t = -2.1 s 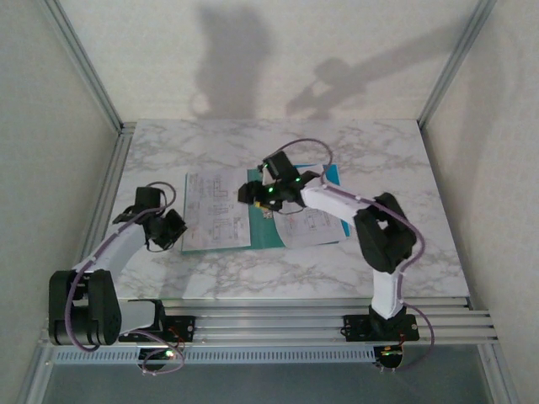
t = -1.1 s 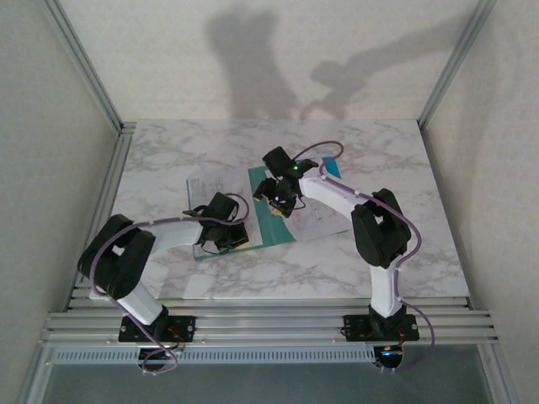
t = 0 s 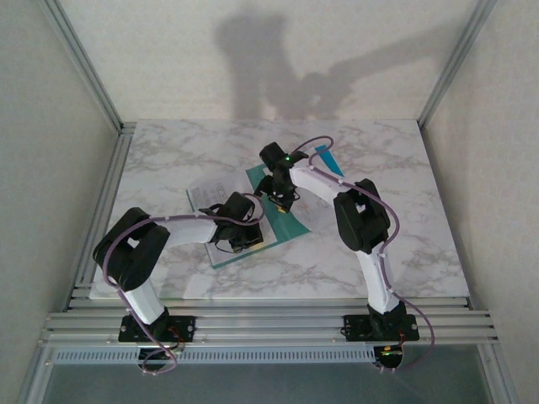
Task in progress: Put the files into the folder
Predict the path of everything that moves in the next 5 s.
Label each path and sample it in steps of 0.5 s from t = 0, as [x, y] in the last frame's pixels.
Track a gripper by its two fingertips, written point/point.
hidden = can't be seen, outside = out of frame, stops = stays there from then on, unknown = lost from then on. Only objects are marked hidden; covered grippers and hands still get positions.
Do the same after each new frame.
white printed paper: [308, 189] [308, 189] [308, 189] [310, 189] [315, 191] [316, 191] [315, 191] [315, 197] [315, 200] stops
blue sheet: [314, 184] [314, 184] [314, 184] [316, 184] [321, 186] [322, 187] [322, 187] [322, 192] [323, 196] stops
robot's left gripper: [260, 240]/[260, 240] [260, 240]/[260, 240] [259, 241]/[259, 241] [257, 242]/[257, 242] [256, 243]/[256, 243] [256, 243]/[256, 243] [256, 243]/[256, 243] [246, 240]/[246, 240] [241, 238]/[241, 238] [238, 238]/[238, 238] [235, 238]/[235, 238]
robot's right gripper: [261, 198]/[279, 208] [260, 199]/[278, 208] [262, 201]/[280, 209] [264, 202]/[283, 209] [262, 193]/[282, 199] [272, 194]/[293, 207] [253, 174]/[271, 187] [256, 170]/[274, 181] [266, 190]/[284, 205] [253, 166]/[269, 181] [258, 156]/[273, 170]

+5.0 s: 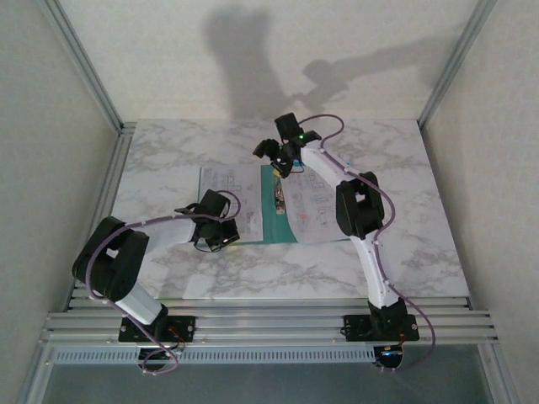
white printed paper: [314, 203] [314, 203] [315, 203] [317, 202] [323, 200] [329, 198] [327, 199] stops
robot's left gripper: [235, 238]/[235, 238] [247, 218]/[253, 213] [284, 232]/[294, 228] [293, 229]/[293, 229] [305, 215]/[305, 215] [301, 219]/[301, 219] [297, 225]/[297, 225] [287, 220]/[301, 215] [292, 227]/[302, 223] [297, 230]/[301, 228] [297, 229]/[297, 229]
robot's right gripper: [258, 156]/[274, 170] [309, 176]/[324, 192] [322, 188]/[336, 205] [324, 186]/[337, 203] [332, 184]/[345, 202] [334, 184]/[348, 202] [331, 189]/[345, 206] stops

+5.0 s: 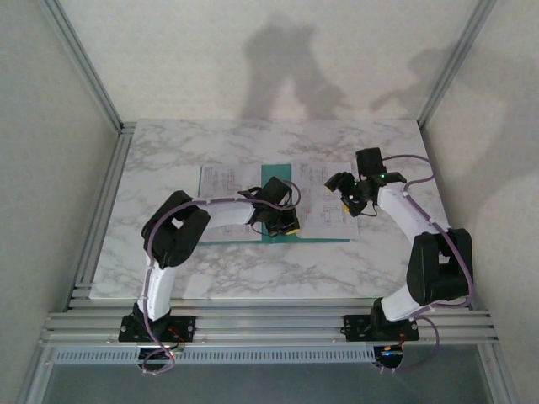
teal folder: [271, 203] [271, 203] [271, 203] [271, 203] [271, 203] [271, 203] [271, 203] [271, 203] [272, 202] [273, 202] [284, 201]
white printed paper: [324, 200] [317, 200] [311, 200] [311, 200] [311, 200] [311, 200] [311, 200] [311, 200] [312, 200] [312, 200] [322, 194]
robot's left gripper: [297, 229]/[297, 229] [287, 230]/[287, 230] [285, 231]/[285, 231] [285, 230]/[285, 230] [280, 232]/[287, 227] [263, 215]/[268, 211] [236, 219]/[238, 218] [234, 226]/[235, 225] stops
robot's right gripper: [329, 189]/[343, 205] [329, 188]/[343, 204] [326, 190]/[339, 207] [323, 194]/[336, 210] [323, 187]/[336, 203] [305, 173]/[310, 178] [279, 168]/[280, 169] [277, 173]/[277, 173] [277, 175]/[277, 175] [276, 178]/[276, 178] [288, 183]/[290, 185]

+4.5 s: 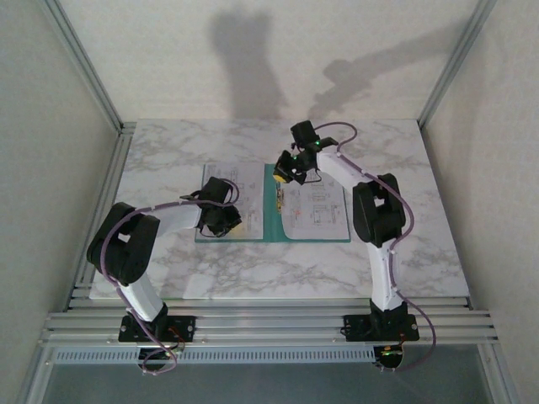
teal folder: [273, 202] [284, 201] [296, 200] [305, 198] stops
white printed paper: [312, 200] [322, 193] [332, 186] [339, 180] stops
robot's left gripper: [235, 224]/[237, 223] [237, 224]/[238, 223] [266, 231]/[267, 230] [289, 233]/[290, 232] stops
robot's right gripper: [276, 177]/[276, 177] [287, 184]/[289, 185] [312, 186]/[317, 191] [315, 182]/[321, 190] [315, 187]/[320, 194] [315, 188]/[319, 194] [316, 190]/[318, 193] [316, 190]/[318, 192] [317, 191]/[317, 191] [320, 199]/[320, 199] [321, 201]/[321, 201]

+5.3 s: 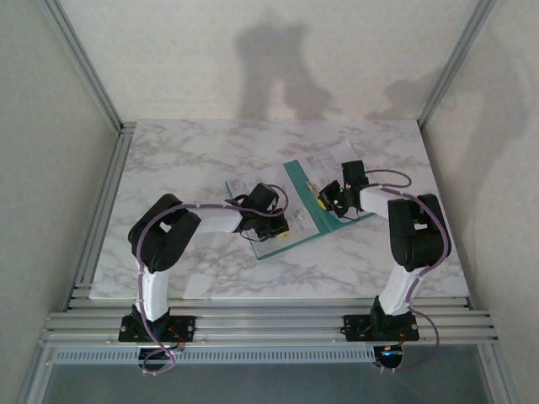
teal folder: [305, 197] [304, 197] [304, 197] [303, 196] [304, 197] [299, 199] [290, 204] [286, 205] stops
white printed paper: [341, 181] [341, 182] [341, 182] [340, 181] [341, 183] [336, 189] [328, 197] [325, 201] stops
robot's left gripper: [285, 231]/[285, 231] [283, 230]/[283, 230] [283, 230]/[283, 230] [283, 230]/[283, 230] [282, 230]/[282, 230] [280, 231]/[280, 231] [257, 233]/[257, 233] [247, 230]/[258, 224] [230, 219]/[241, 211] [206, 230]/[218, 221] [206, 239]/[219, 230]
robot's right gripper: [321, 202]/[321, 202] [321, 203]/[321, 203] [321, 204]/[321, 204] [319, 206]/[319, 206] [318, 202]/[320, 204] [320, 181]/[325, 188] [313, 209]/[319, 215] [295, 222]/[299, 225] [291, 227]/[293, 229] stops

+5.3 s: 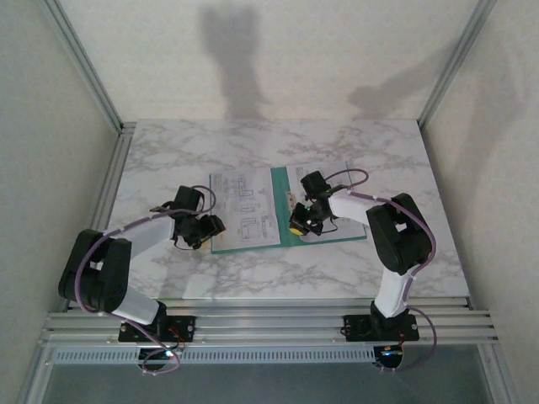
teal folder: [286, 205] [283, 206] [281, 206] [282, 206] [278, 202] [273, 198] [270, 194] [278, 194] [286, 195] [291, 200] [291, 202]
white printed paper: [324, 201] [322, 200] [321, 199] [321, 199] [314, 200] [307, 201] [300, 202] [297, 201] [295, 201] [296, 201] hidden
robot's left gripper: [208, 240]/[221, 231] [204, 253]/[218, 243] [212, 259]/[226, 248] [214, 255]/[226, 246] [224, 234]/[230, 229] [228, 223]/[228, 223] [213, 211]/[213, 211] [223, 201]/[226, 201] [278, 203]/[293, 205] [294, 197]/[320, 198] [217, 164]/[245, 153]
robot's right gripper: [293, 231]/[293, 231] [293, 231]/[293, 231] [293, 231]/[293, 231] [293, 231]/[293, 231] [292, 230]/[293, 231] [288, 227]/[292, 230] [318, 200]/[322, 204] [326, 226]/[328, 227] [326, 226]/[327, 227] [334, 226]/[337, 228] [346, 179]/[372, 198]

